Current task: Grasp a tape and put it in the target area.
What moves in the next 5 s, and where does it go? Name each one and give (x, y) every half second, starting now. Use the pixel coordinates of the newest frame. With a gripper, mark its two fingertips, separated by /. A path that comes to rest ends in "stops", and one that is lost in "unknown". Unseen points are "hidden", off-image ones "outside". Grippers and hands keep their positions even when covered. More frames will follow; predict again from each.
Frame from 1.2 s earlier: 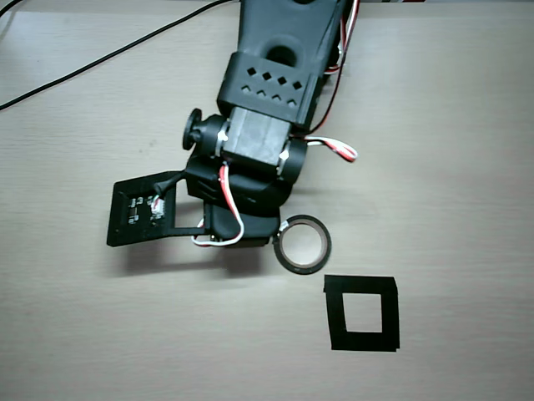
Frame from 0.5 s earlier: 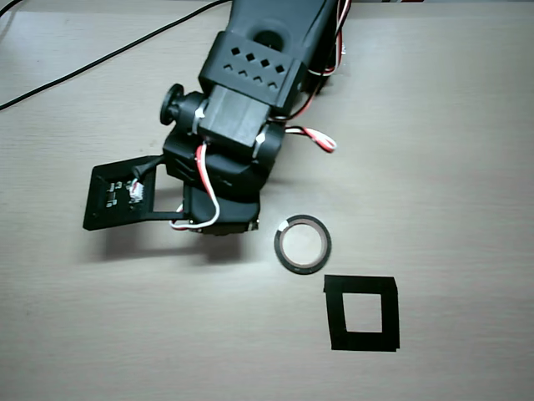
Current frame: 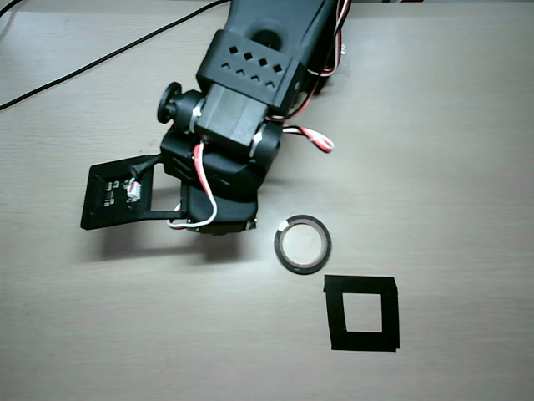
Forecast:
black tape roll: (303, 245) (303, 245) (303, 245) (303, 244) (302, 243) (301, 242) (338, 284) hidden hidden hidden hidden
black robot gripper: (229, 204)/(237, 205) (254, 213)/(263, 210) (279, 222)/(290, 216) (294, 227)/(303, 219) (291, 227)/(298, 216) (289, 227)/(292, 214) (328, 269)/(330, 256) (355, 295)/(353, 281) (360, 298)/(354, 282) (343, 292)/(339, 276) (301, 276)/(305, 266)

